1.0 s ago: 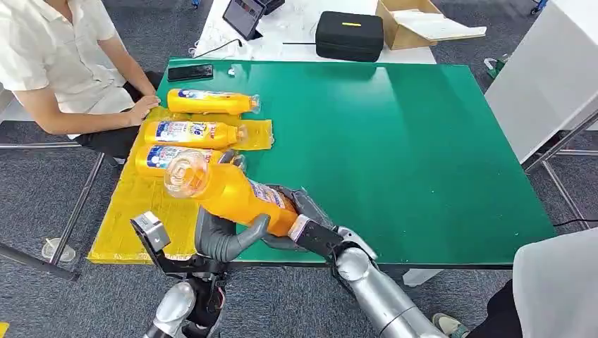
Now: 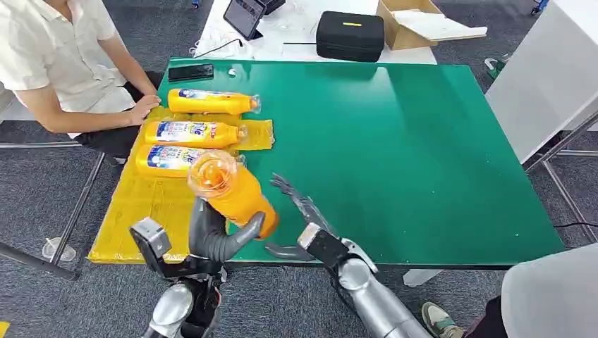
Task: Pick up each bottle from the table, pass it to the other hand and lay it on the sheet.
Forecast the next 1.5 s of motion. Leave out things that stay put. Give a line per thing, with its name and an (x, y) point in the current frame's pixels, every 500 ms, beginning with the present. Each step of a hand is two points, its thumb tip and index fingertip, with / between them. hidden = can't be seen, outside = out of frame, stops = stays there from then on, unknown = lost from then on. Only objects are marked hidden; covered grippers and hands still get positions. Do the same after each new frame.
orange juice bottle: (238, 198) (214, 204) (198, 205) (197, 201)
left robot hand: (261, 215)/(215, 171) (239, 216)/(190, 183) (219, 217)/(184, 185) (209, 216)/(198, 179)
right robot hand: (266, 247)/(271, 181) (322, 241)/(331, 190) (371, 237)/(387, 191) (392, 234)/(417, 184)
human hand with red bracelet: outside outside (565, 114)/(551, 106) (529, 114)/(514, 109)

